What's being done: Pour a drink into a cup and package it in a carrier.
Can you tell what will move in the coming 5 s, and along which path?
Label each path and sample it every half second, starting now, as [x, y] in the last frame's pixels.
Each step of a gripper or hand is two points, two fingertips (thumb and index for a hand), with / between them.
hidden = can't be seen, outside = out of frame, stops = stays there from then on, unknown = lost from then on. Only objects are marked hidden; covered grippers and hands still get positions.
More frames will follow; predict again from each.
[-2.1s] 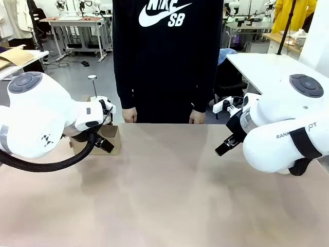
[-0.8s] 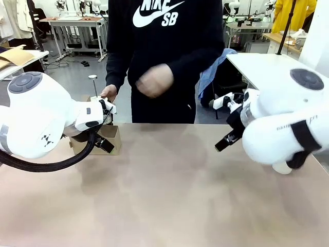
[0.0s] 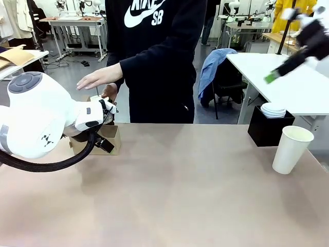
glass French press: [104, 114] [104, 114] [104, 114] [104, 114] [104, 114] [104, 114] [105, 114] [105, 114] [111, 107] [116, 90] [116, 81]
hand on the left: [102, 95]/[105, 101] [103, 96]/[106, 101] [103, 96]/[106, 101] [103, 96]/[106, 101] [103, 96]/[106, 101] [104, 96]/[107, 102] [105, 95]/[108, 102] [106, 94]/[109, 102] [108, 87]/[110, 98] [106, 61]/[107, 80] [102, 41]/[105, 72]
hand on the right: [88, 84]/[77, 85] [91, 91]/[79, 91] [91, 91]/[79, 92] [91, 91]/[79, 92] [91, 91]/[79, 93] [95, 95]/[83, 94] [96, 95]/[85, 95] [98, 96]/[87, 96] [103, 86]/[92, 90] [111, 68]/[101, 70] [113, 57]/[102, 59]
robot's right gripper: [273, 75]/[265, 81] outside outside outside outside [322, 145]/outside [314, 145]/[320, 159] [310, 141]/[315, 155] [303, 142]/[306, 155] [294, 144]/[297, 157] [284, 142]/[286, 154]

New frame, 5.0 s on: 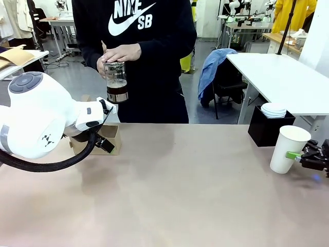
tall white paper cup: [288, 149] [286, 147] [285, 145] [274, 130] [237, 110] [216, 117] stops
glass French press: [116, 81] [119, 81] [139, 73] [155, 70] [161, 71] [168, 76] [182, 82] [194, 87] [197, 89] [198, 89] [195, 90]
hand on the left: [102, 41]/[105, 72] [110, 45]/[109, 73] [132, 51]/[130, 65] [147, 50]/[146, 62] [153, 51]/[152, 62] [160, 56]/[159, 66] [177, 62]/[177, 71] [198, 67]/[194, 74] [207, 69]/[204, 77] [211, 72]/[207, 79] [203, 74]/[200, 81]
hand on the right: [113, 57]/[102, 59] [116, 56]/[105, 55] [143, 48]/[132, 47] [162, 46]/[153, 42] [168, 46]/[159, 43] [174, 52]/[166, 49] [184, 59]/[194, 59] [199, 66]/[214, 72] [207, 70]/[221, 81] [210, 73]/[222, 86] [203, 72]/[213, 82]
robot's right gripper: [284, 142]/[286, 154] [277, 141]/[279, 152] [277, 142]/[279, 151] [269, 122]/[265, 131] [228, 103]/[221, 110] [213, 112]/[206, 119] stops

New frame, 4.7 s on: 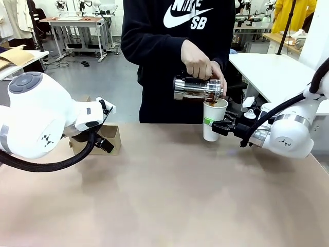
glass French press: [198, 89] [193, 91] [187, 93] [164, 99] [119, 112] [108, 114] stops
white plastic lid: [273, 108] [273, 108] [273, 108] [273, 108] [273, 108] [273, 108] [273, 108] [273, 108] [274, 107] [265, 105] [241, 105]
hand on the left: [212, 73]/[208, 79] [197, 74]/[195, 82] [182, 76]/[181, 84] [156, 79]/[154, 88] [117, 87]/[114, 95] outside outside [135, 122]/[131, 127] [163, 118]/[163, 122] [192, 111]/[195, 120] [198, 109]/[201, 128]
hand on the right: [211, 74]/[222, 87] [198, 70]/[207, 79] [185, 67]/[192, 71] [161, 71]/[161, 73] [124, 87]/[113, 89] [116, 89]/[111, 94] [154, 93]/[156, 102] [214, 97]/[219, 102] [259, 94]/[270, 96] [257, 100]/[268, 105] [231, 99]/[238, 107]

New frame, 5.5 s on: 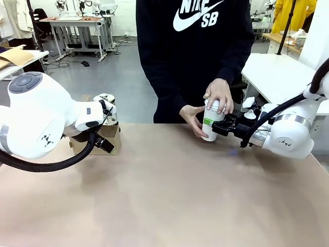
tall white paper cup: [213, 120] [214, 120] [214, 120] [214, 120] [214, 120] [214, 120] [218, 96] [222, 74] [223, 60] stops
glass French press: [108, 114] [108, 114] [108, 114] [108, 114] [108, 114] [109, 114] [131, 109] [157, 102] [191, 91] hidden hidden
white plastic lid: [216, 104] [217, 104] [217, 104] [217, 104] [217, 105] [217, 105] [222, 78] [225, 51] [227, 34] stops
hand on the left: [205, 108]/[208, 137] [190, 112]/[191, 132] [174, 115]/[174, 127] [153, 119]/[152, 125] [128, 114]/[127, 119] [109, 95]/[113, 100] [128, 90]/[129, 97] [151, 84]/[149, 93] [181, 75]/[182, 85] outside outside
hand on the right: [204, 97]/[208, 109] [206, 99]/[210, 109] [208, 102]/[212, 109] [210, 103]/[213, 110] outside outside outside [203, 110]/[202, 114] [206, 94]/[206, 100] [224, 72]/[227, 76] [242, 50]/[248, 53]
robot's right gripper: [211, 114]/[204, 121] [212, 115]/[205, 122] [212, 115]/[205, 121] [212, 115]/[205, 121] [212, 115]/[205, 121] [212, 115]/[205, 121] [213, 100]/[206, 106] [219, 68]/[212, 74] [218, 53]/[210, 60] stops

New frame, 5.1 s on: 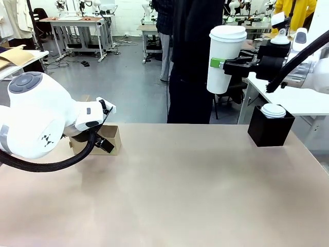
brown cardboard cup carrier: [95, 136] [95, 136] [95, 136] [95, 136] [95, 136] [95, 136] [95, 136] [96, 135] [104, 133] [116, 129] [140, 143]
white lidded paper cup: hidden [80, 128] [80, 128] [80, 128] [80, 128] [80, 128] [80, 127] [81, 126] [89, 123] [100, 119] [124, 133]
hand on the right: [245, 45]/[252, 48] outside outside outside outside outside outside [233, 88]/[230, 92] [232, 88]/[229, 92] stops
robot's left gripper: [112, 153]/[94, 141] [108, 133]/[88, 122] [99, 99]/[74, 92] [93, 90]/[67, 86] [96, 100]/[70, 98] [100, 106]/[80, 105] [95, 107]/[91, 107] [93, 107]/[92, 107] [93, 107]/[92, 107] [102, 96]/[102, 96] [140, 109]/[139, 109]

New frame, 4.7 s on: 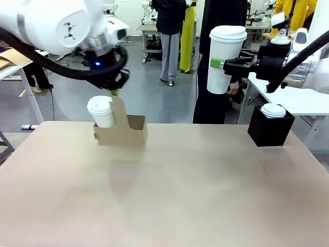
tall white paper cup: [224, 60] [224, 60] [224, 60] [224, 60] [224, 60] [215, 78] [205, 96] [199, 107] [193, 115] [182, 120] [174, 123]
white plastic lid: [228, 33] [228, 33] [228, 33] [228, 33] [228, 33] [218, 53] [208, 72] [201, 84] [194, 93] [184, 98] [175, 102]
brown cardboard cup carrier: [121, 128] [148, 151] [154, 160] [155, 164] stops
white lidded paper cup: [104, 117] [133, 140] [140, 148] [141, 153] stops
hand on the left: outside outside outside outside outside outside outside outside [156, 91]/[154, 94] [160, 96]/[158, 99] [164, 105]/[161, 109]
hand on the right: [230, 90]/[227, 93] [232, 90]/[228, 94] [232, 91]/[229, 94] [232, 90]/[229, 94] [229, 90]/[227, 93] [228, 85]/[226, 88] [226, 80]/[225, 83] [215, 81]/[215, 86] [204, 87]/[206, 93] [204, 98]/[205, 104] outside
robot's left gripper: [117, 97]/[116, 97] [148, 116]/[147, 116] [155, 127]/[155, 127] [158, 132]/[157, 132] [158, 131]/[157, 131] [160, 121]/[151, 120] [148, 102]/[127, 100] [106, 112]/[83, 102] [113, 110]/[89, 101] [91, 115]/[71, 106] [86, 120]/[70, 111]
robot's right gripper: [219, 55]/[212, 62] [219, 55]/[212, 62] [219, 55]/[212, 62] [219, 55]/[212, 62] [219, 55]/[212, 62] [219, 56]/[211, 63] [200, 88]/[197, 95] [186, 109]/[187, 118] [187, 110]/[187, 118] [172, 114]/[174, 124] [163, 120]/[166, 130]

